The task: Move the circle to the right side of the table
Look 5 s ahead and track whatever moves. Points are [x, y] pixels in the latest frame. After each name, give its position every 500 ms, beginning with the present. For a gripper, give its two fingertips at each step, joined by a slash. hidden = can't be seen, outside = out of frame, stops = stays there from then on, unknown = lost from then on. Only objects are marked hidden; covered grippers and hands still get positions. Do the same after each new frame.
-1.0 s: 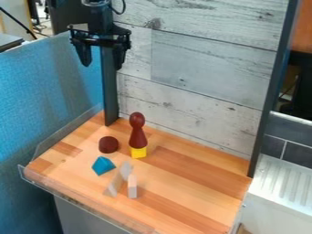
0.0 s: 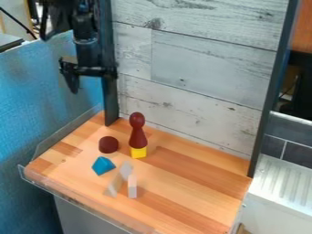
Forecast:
dark red wooden disc: [108, 145] [108, 145] [108, 145] [108, 145] [109, 144] [111, 144] [113, 144] [113, 145] [114, 147] [106, 126] [97, 106]
black robot gripper: [75, 94]/[109, 92] [76, 111]/[106, 107] [78, 127]/[105, 118] [92, 140]/[116, 130] [98, 145]/[119, 134] [100, 147]/[121, 137] [102, 149]/[122, 139] [104, 151]/[124, 142] [105, 153]/[125, 146] [96, 133]/[118, 128] [85, 113]/[111, 109]

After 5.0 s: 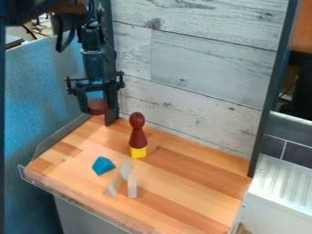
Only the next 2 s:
dark red wooden disc: [97, 106] [123, 112] [150, 140] [167, 167] [174, 179]
black robot gripper: [85, 113]/[111, 109] [108, 117]/[136, 118] [136, 143]/[162, 149] [156, 167]/[176, 177] [164, 177]/[180, 189]

